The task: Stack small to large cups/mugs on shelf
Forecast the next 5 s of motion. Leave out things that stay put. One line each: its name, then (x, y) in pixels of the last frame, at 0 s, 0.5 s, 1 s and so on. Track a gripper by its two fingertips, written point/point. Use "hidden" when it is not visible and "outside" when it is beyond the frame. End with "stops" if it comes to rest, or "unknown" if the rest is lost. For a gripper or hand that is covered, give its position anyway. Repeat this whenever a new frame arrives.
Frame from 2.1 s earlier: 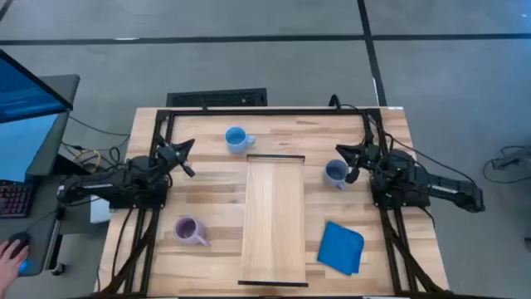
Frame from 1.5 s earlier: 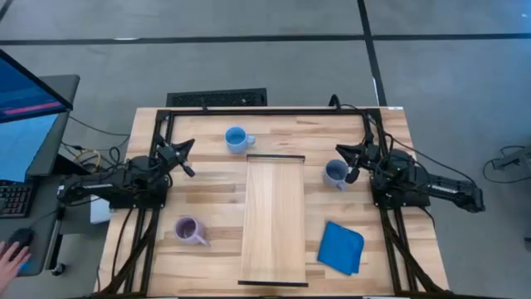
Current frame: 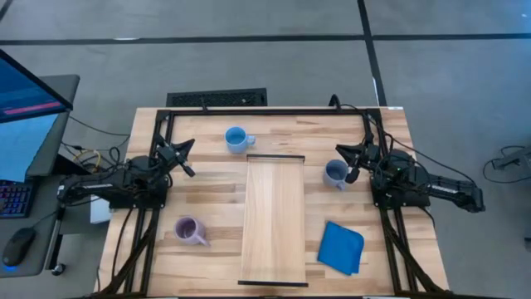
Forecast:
robot's right gripper: (336, 148)/(337, 145) (336, 148)/(337, 145) (336, 148)/(337, 145) (336, 148)/(337, 145) (341, 142)/(342, 139) (344, 140)/(345, 137) (344, 140)/(345, 137) (344, 140)/(345, 137) (344, 141)/(346, 135) (350, 134)/(353, 127) (370, 123)/(374, 115)

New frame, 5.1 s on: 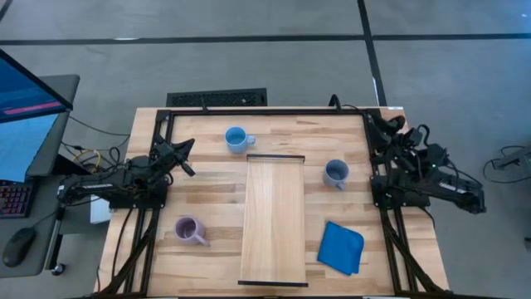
robot's left gripper: (195, 140)/(195, 140) (195, 140)/(195, 140) (195, 140)/(195, 140) (194, 139)/(194, 139) (194, 139)/(194, 139) (194, 139)/(194, 139) (197, 143)/(197, 143) (197, 150)/(197, 150) (192, 144)/(192, 144) (196, 151)/(196, 158) (201, 164)/(201, 171)
robot's right gripper: (369, 122)/(373, 114) (361, 110)/(366, 100) (340, 116)/(346, 106) (324, 123)/(329, 114) (326, 125)/(331, 118) (333, 121)/(338, 113) (333, 120)/(338, 112) (333, 120)/(338, 112) (333, 120)/(338, 113) (333, 121)/(337, 113) (335, 116)/(340, 109)

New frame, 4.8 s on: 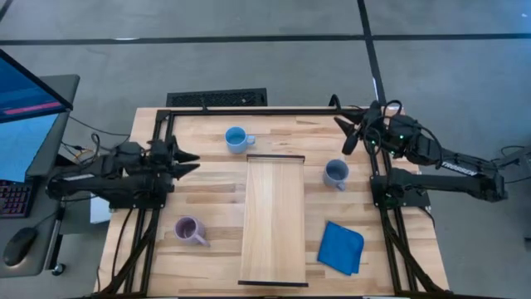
robot's left gripper: (201, 158)/(201, 165) (190, 188)/(191, 193) (173, 215)/(178, 219) (172, 221)/(178, 224) (176, 224)/(182, 227) (179, 222)/(185, 226) (180, 221)/(186, 225) (180, 221)/(186, 225) (181, 220)/(187, 224) stops

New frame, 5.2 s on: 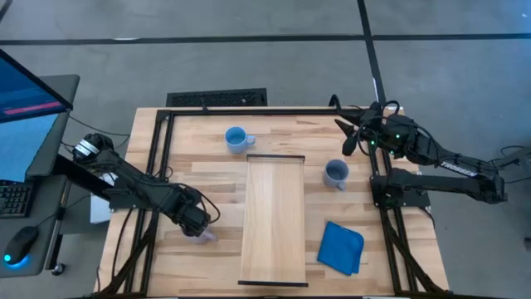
purple mug: (197, 230) (197, 230) (199, 226) (208, 213) (219, 198) (226, 191) (233, 185) (242, 179) (258, 172) (266, 167) (267, 169)
robot's left gripper: (185, 219)/(187, 221) (185, 219)/(187, 220) (188, 216)/(189, 217) (199, 199)/(200, 200) (209, 187)/(210, 187) (196, 169)/(197, 169) (207, 163)/(208, 163) (232, 165)/(233, 166) (246, 155)/(247, 155) (249, 157)/(250, 158) (250, 160)/(251, 160)

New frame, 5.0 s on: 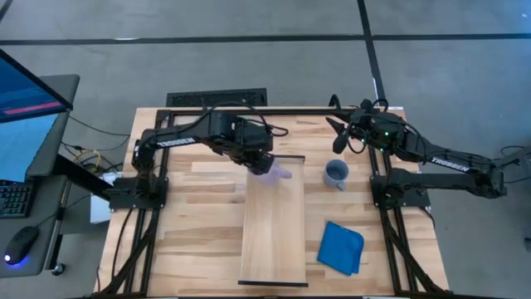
purple mug: (267, 169) (270, 176) (270, 178) stops
robot's left gripper: (250, 160)/(251, 160) (254, 166)/(255, 167) (254, 170)/(255, 171) (254, 170)/(255, 171) (253, 170)/(255, 171) (253, 170)/(255, 171) (252, 170)/(256, 171) (251, 173)/(256, 175) (252, 174)/(257, 176) (252, 173)/(257, 175) (254, 170)/(259, 172)

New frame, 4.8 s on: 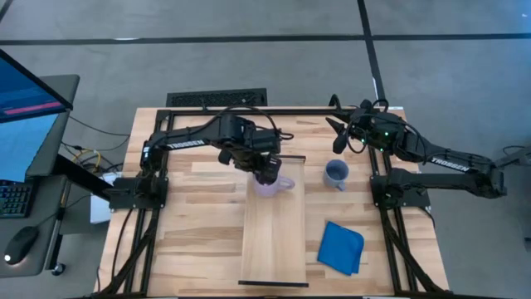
robot's left gripper: (254, 171)/(259, 172) (252, 172)/(261, 174) (252, 175)/(261, 178) (252, 174)/(261, 176) (248, 165)/(257, 167) (243, 127)/(251, 133) (231, 111)/(239, 119) (210, 108)/(218, 117) (214, 129)/(218, 139) (222, 141)/(224, 150) (222, 143)/(224, 151)
robot's right gripper: (326, 118)/(330, 112) (326, 118)/(330, 112) (326, 118)/(330, 112) (326, 118)/(330, 112) (326, 118)/(330, 112) (326, 118)/(330, 112) (325, 117)/(330, 111) (327, 110)/(332, 104) (327, 110)/(332, 104) (323, 120)/(327, 115) (321, 154)/(323, 148)

